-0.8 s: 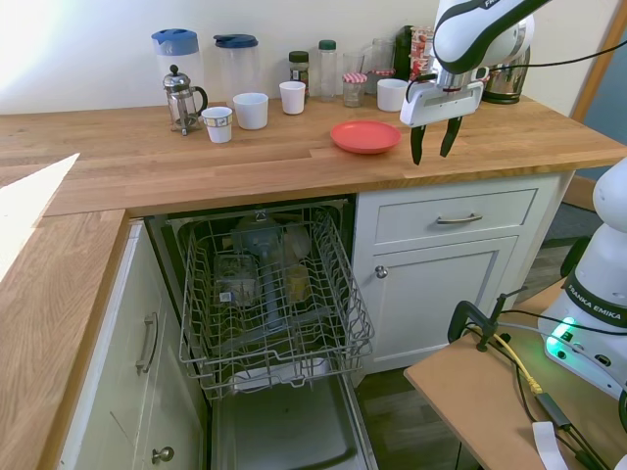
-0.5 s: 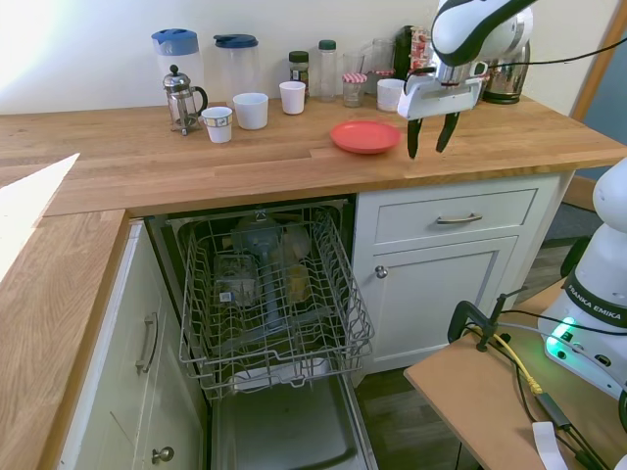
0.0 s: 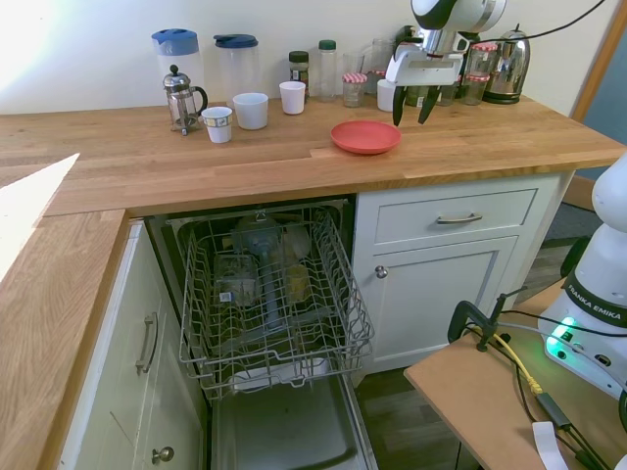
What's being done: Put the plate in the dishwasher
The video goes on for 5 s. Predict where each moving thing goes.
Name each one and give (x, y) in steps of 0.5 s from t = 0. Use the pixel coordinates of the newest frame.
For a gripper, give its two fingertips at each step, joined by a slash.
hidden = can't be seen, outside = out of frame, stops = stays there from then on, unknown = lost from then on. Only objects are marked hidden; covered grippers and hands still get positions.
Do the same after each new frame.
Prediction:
red plate: (365, 137) (365, 137) (365, 137) (362, 138) (361, 139) (361, 140) (343, 126) (305, 156) (259, 202) (256, 244) (256, 280)
robot gripper: (396, 125)/(420, 123) (385, 131)/(407, 133) (379, 134)/(400, 136) (377, 136)/(395, 137) (381, 138)/(391, 139) (384, 140)/(387, 141) (369, 120)/(372, 120) (326, 136)/(328, 135) (273, 165)/(275, 164) (251, 214)/(252, 212) (243, 260)/(244, 258)

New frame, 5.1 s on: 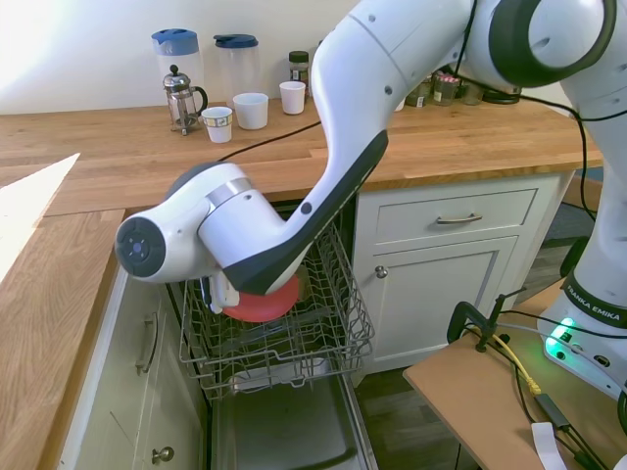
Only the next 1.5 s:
red plate: (256, 285) (249, 302) (251, 306) (250, 310)
robot gripper: (242, 266)/(243, 264) (231, 287)/(232, 285) (234, 290)/(235, 288) (240, 294)/(240, 292)

